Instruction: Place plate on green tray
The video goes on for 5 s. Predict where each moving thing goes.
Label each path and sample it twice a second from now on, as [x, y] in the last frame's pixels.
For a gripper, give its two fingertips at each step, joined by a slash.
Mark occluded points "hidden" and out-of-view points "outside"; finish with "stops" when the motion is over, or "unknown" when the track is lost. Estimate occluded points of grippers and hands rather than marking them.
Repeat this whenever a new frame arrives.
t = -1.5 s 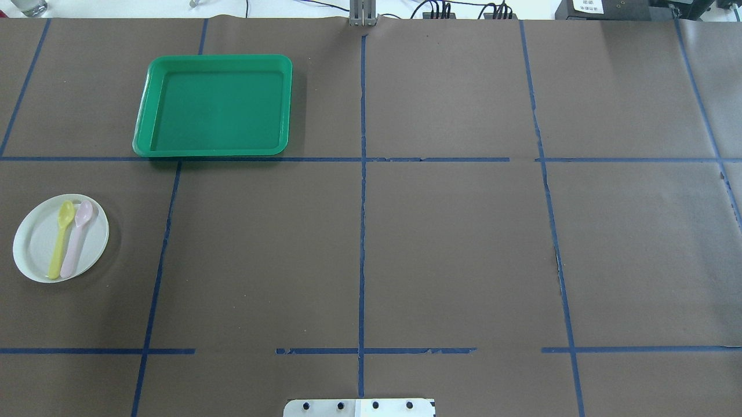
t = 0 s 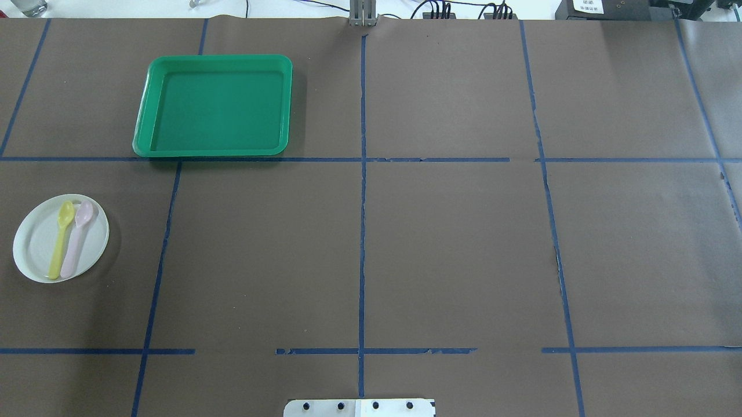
white plate: [60, 239] [60, 239] [60, 239] [60, 239] [77, 234] [101, 218] [146, 169] [191, 119] [208, 103] [212, 102] [216, 101]
yellow spoon: [61, 236] [61, 236] [61, 236] [61, 236] [78, 232] [102, 218] [146, 169] [189, 120] [207, 103] [212, 102] [217, 101]
pink spoon: [77, 237] [77, 237] [77, 237] [77, 237] [95, 232] [119, 217] [162, 166] [205, 114] [221, 98] [226, 98] [230, 97]
black robot gripper: outside outside [28, 230]/[20, 232] [33, 236]/[24, 238] [43, 231]/[36, 233] [61, 217]/[55, 219] [108, 173]/[103, 174] [155, 129]/[150, 130] [172, 111]/[166, 114] [177, 106]/[168, 110] [181, 100]/[170, 107]

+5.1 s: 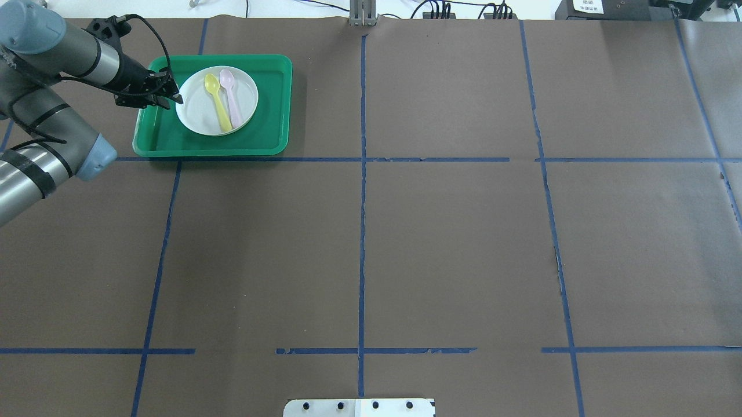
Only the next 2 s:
black robot gripper: [182, 100]/[170, 107] [134, 85]/[105, 95] [48, 81]/[7, 85] outside outside

